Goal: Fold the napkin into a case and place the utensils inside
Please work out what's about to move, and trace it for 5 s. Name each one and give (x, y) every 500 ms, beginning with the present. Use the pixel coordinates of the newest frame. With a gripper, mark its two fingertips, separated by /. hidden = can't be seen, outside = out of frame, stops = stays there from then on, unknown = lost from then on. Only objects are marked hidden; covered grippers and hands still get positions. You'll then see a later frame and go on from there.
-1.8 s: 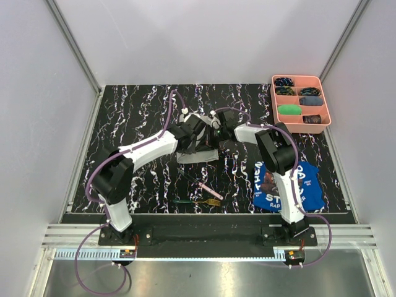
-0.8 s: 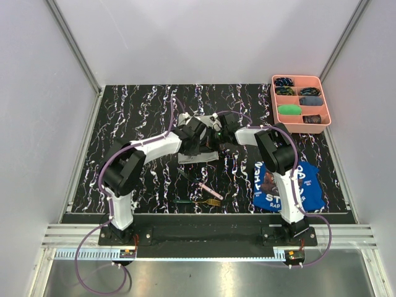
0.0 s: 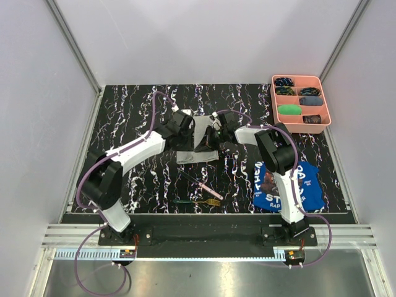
robot's left gripper: (185, 148)/(192, 148) (182, 157)/(187, 157) (185, 158)/(186, 158) (190, 152)/(190, 152) (194, 157)/(194, 157) (191, 158)/(191, 158) (188, 153)/(194, 152) (186, 159)/(187, 159) stops
robot's right gripper: (196, 151)/(196, 151) (196, 151)/(196, 151) (196, 151)/(196, 151) (196, 151)/(196, 151) (196, 151)/(196, 151) (189, 150)/(189, 150) (188, 155)/(188, 155) (189, 155)/(189, 155) (188, 143)/(188, 143) (193, 131)/(193, 131) (192, 122)/(192, 122)

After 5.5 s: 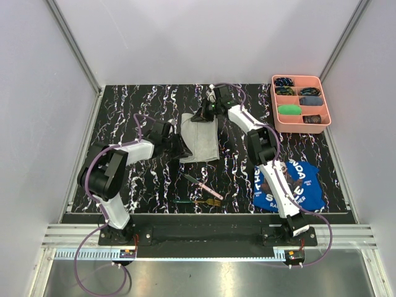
grey cloth napkin: (199, 139) (200, 140) (200, 140) (200, 140) (199, 140) (199, 141) (202, 141) (210, 139) (211, 139) (212, 140) (214, 140)
robot's left gripper: (188, 155)/(192, 153) (188, 149)/(200, 146) (217, 146)/(232, 150) (213, 156)/(220, 159) (207, 154)/(207, 154) (209, 153)/(209, 153) (212, 153)/(212, 153) (210, 135)/(216, 134) (201, 142)/(202, 142) (205, 141)/(205, 141) (206, 141)/(206, 141)
robot's right gripper: (192, 121)/(192, 121) (197, 113)/(206, 118) (242, 129)/(256, 138) (240, 133)/(254, 141) (225, 135)/(236, 144) (213, 134)/(221, 143) (216, 129)/(218, 131) (223, 123)/(223, 123) (223, 125)/(223, 125) (213, 125)/(213, 125) (207, 131)/(207, 131)

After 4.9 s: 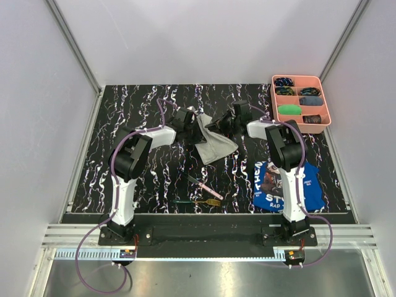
grey cloth napkin: (214, 140) (213, 140) (210, 139) (208, 140) (207, 140) (205, 139) (202, 139) (200, 138) stops
robot's left gripper: (206, 141)/(206, 141) (199, 141)/(200, 140) (198, 140)/(198, 140) (198, 139)/(199, 139) (198, 139)/(200, 139) (188, 141)/(190, 140) (185, 140)/(186, 140) (182, 139)/(183, 138) (175, 139)/(177, 138) (170, 133)/(172, 132) (171, 129)/(173, 128)
robot's right gripper: (206, 128)/(206, 128) (207, 127)/(207, 127) (200, 124)/(200, 124) (195, 128)/(195, 128) (194, 125)/(194, 125) (192, 127)/(192, 128) (191, 127)/(191, 127) (187, 128)/(187, 129) (185, 130)/(187, 132) (184, 125)/(191, 128) (184, 126)/(190, 127)

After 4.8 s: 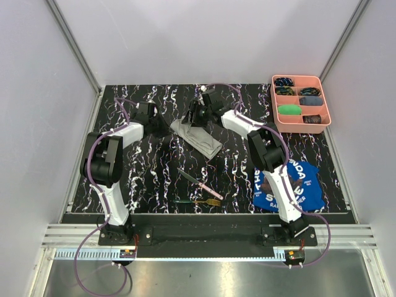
robot's left gripper: (170, 133)/(172, 131) (172, 129)/(174, 128) (173, 128)/(175, 127) (177, 127)/(181, 125) (177, 127)/(181, 125) (177, 127)/(181, 125) (176, 128)/(182, 125) (176, 125)/(183, 122) (178, 125)/(184, 123) (178, 126)/(184, 125) (178, 126)/(182, 125)
robot's right gripper: (183, 123)/(191, 125) (185, 129)/(192, 130) (185, 126)/(194, 127) (187, 121)/(193, 122) (187, 132)/(194, 133) (186, 122)/(196, 122) (186, 120)/(195, 120) (186, 120)/(193, 120) (188, 121)/(190, 121) stops

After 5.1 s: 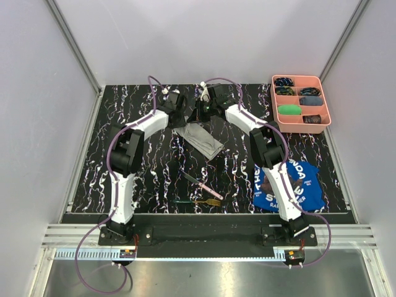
robot's right gripper: (189, 122)/(189, 122) (188, 123)/(188, 123) (187, 124)/(187, 124) (185, 127)/(185, 127) (185, 129)/(185, 129) (191, 123)/(191, 123) (191, 123)/(191, 123) (191, 123)/(191, 123) (190, 124)/(190, 124) (185, 125)/(185, 125) (182, 130)/(182, 130)

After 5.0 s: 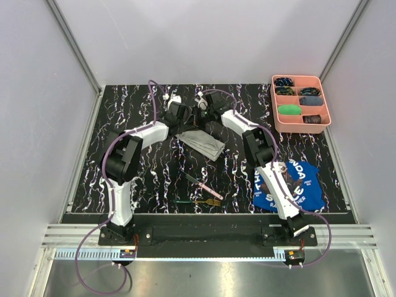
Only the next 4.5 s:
robot's left gripper: (178, 128)/(178, 128) (177, 130)/(177, 130) (176, 129)/(176, 129) (177, 129)/(177, 129) (179, 126)/(179, 126) (179, 129)/(179, 129) (183, 130)/(183, 130) (185, 130)/(185, 130) (183, 133)/(183, 133) (183, 136)/(183, 136)
robot's right gripper: (182, 130)/(182, 130) (179, 132)/(179, 132) (179, 130)/(182, 132) (181, 129)/(181, 129) (180, 130)/(180, 130) (178, 134)/(179, 135) (187, 131)/(191, 135) (187, 131)/(188, 131) (184, 135)/(184, 135) (185, 138)/(185, 138)

